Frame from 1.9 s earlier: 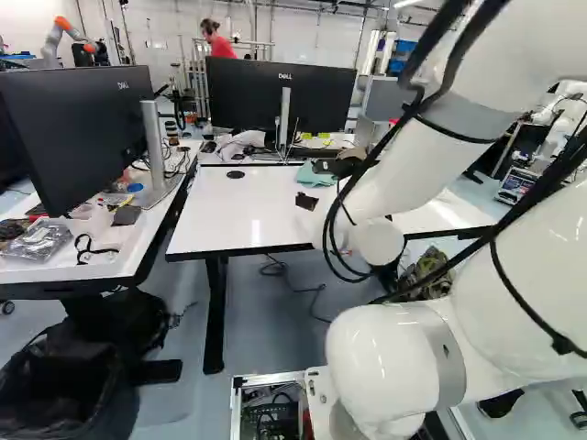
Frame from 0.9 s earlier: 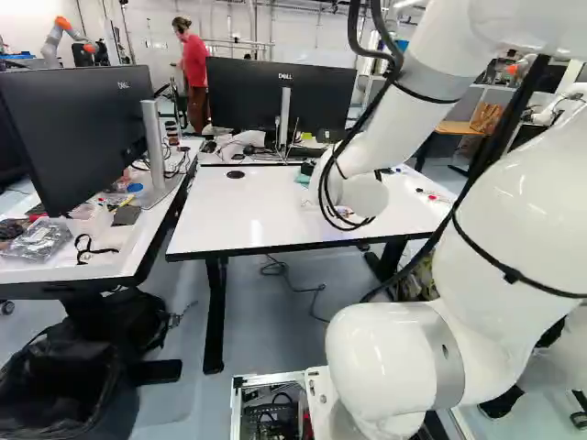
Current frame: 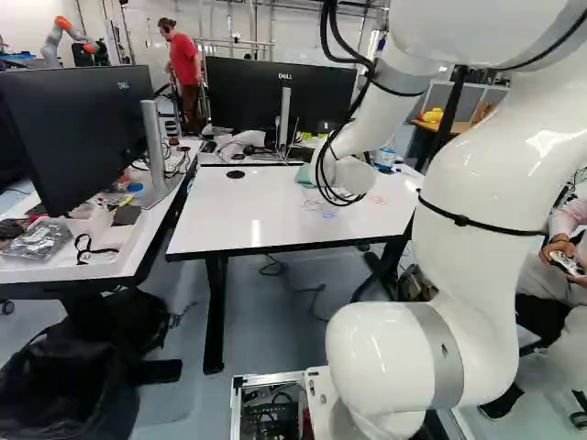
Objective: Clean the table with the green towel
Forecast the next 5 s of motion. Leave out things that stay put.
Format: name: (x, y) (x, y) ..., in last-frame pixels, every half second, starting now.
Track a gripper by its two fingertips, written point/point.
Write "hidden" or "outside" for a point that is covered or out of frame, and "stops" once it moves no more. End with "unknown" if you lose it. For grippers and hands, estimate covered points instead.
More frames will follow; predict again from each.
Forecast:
green towel: (315, 174) (315, 174) (315, 174) (315, 174) (315, 174) (315, 174) (316, 174) (317, 171) (318, 163) (319, 157) (319, 156)
robot's right gripper: (310, 156)/(343, 158) (308, 156)/(340, 158) (305, 162)/(335, 164) (303, 168)/(331, 169) (301, 174)/(329, 175) (301, 176)/(329, 178) (311, 178)/(318, 178) (312, 175)/(317, 175) (313, 167)/(318, 167) (314, 160)/(319, 160) (315, 155)/(320, 155)

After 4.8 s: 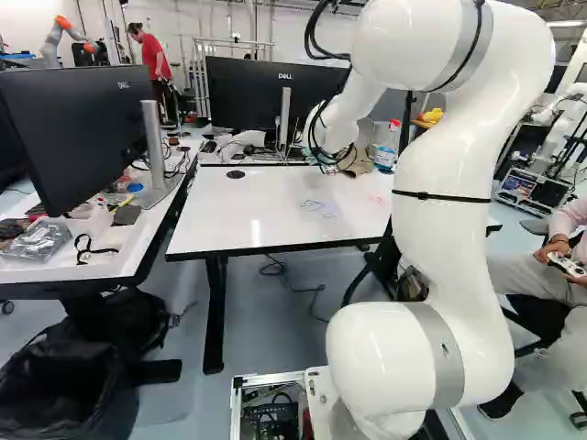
green towel: (319, 155) (320, 157) (320, 160) (321, 163) (323, 169) (326, 176) (326, 184) (325, 192) (325, 199) (326, 203) (329, 203)
robot's right gripper: (315, 155)/(319, 155) (314, 157)/(319, 157) (314, 162)/(320, 162) (317, 167)/(323, 167) (320, 172)/(326, 173) (323, 177)/(329, 177) (323, 187)/(329, 187) (323, 201)/(329, 201) (323, 205)/(329, 205) (322, 211)/(328, 211) (322, 212)/(328, 212)

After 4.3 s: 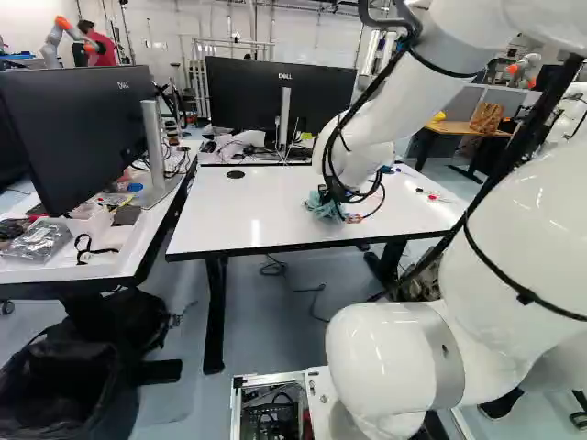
green towel: (325, 203) (327, 203) (330, 202) (333, 202) (324, 199) (313, 198) (307, 201) (311, 206) (323, 207) (331, 205) (330, 201)
robot's right gripper: (323, 207)/(329, 207) (322, 212)/(328, 212) (327, 211)/(333, 212) (333, 206)/(339, 206) (323, 200)/(329, 200) (310, 200)/(316, 200) (302, 204)/(308, 204) (308, 211)/(314, 211) (321, 211)/(327, 211) (335, 210)/(341, 211) (341, 205)/(347, 205)

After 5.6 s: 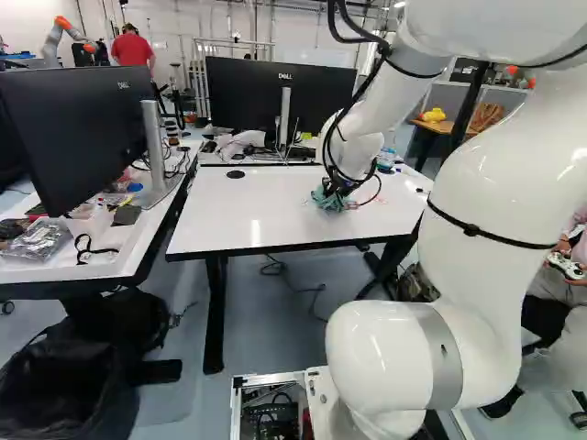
green towel: (329, 197) (319, 199) (310, 201) (306, 205) (316, 209) (329, 208) (339, 208) (333, 206) (320, 205) (305, 204) (291, 204)
robot's right gripper: (328, 201)/(333, 201) (315, 201)/(320, 201) (302, 202)/(308, 202) (301, 209)/(307, 209) (313, 213)/(320, 213) (327, 213)/(333, 213) (339, 213)/(345, 213) (334, 209)/(340, 209) (320, 206)/(326, 206) (305, 206)/(312, 206) (291, 207)/(297, 206)

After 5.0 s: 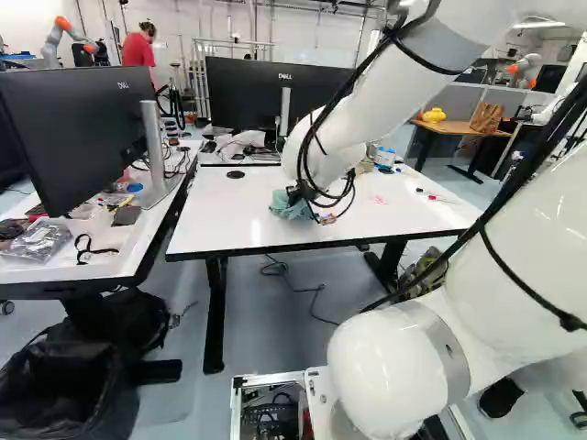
green towel: (291, 204) (277, 207) (282, 200) (286, 192) (299, 185) (307, 182) (310, 185) (310, 191) (309, 195) (309, 198) (310, 202)
robot's right gripper: (291, 207)/(297, 206) (277, 209)/(283, 208) (277, 209)/(283, 208) (285, 196)/(292, 196) (300, 188)/(306, 188) (311, 184)/(317, 184) (310, 186)/(315, 186) (309, 195)/(314, 195) (308, 201)/(314, 201) (309, 205)/(314, 205) (307, 210)/(312, 210)

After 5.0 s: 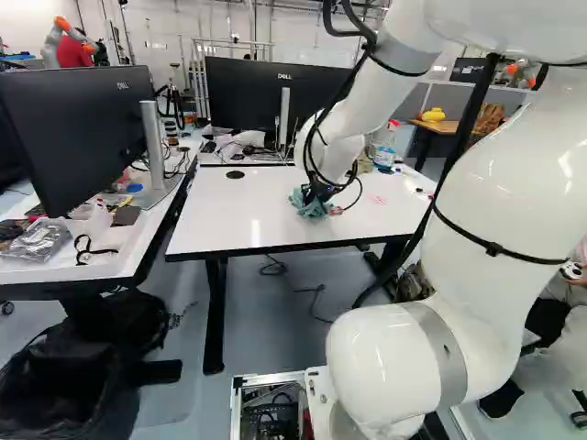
green towel: (310, 202) (299, 199) (299, 195) (309, 195) (315, 199) (314, 204) (307, 202) (302, 196) (299, 191) (296, 189) (285, 188)
robot's right gripper: (307, 210)/(312, 210) (295, 207)/(301, 207) (296, 201)/(302, 201) (309, 201)/(314, 201) (316, 206)/(321, 206) (311, 213)/(317, 213) (303, 210)/(309, 210) (301, 202)/(307, 202) (299, 196)/(304, 196) (296, 193)/(301, 192) (284, 190)/(290, 190)

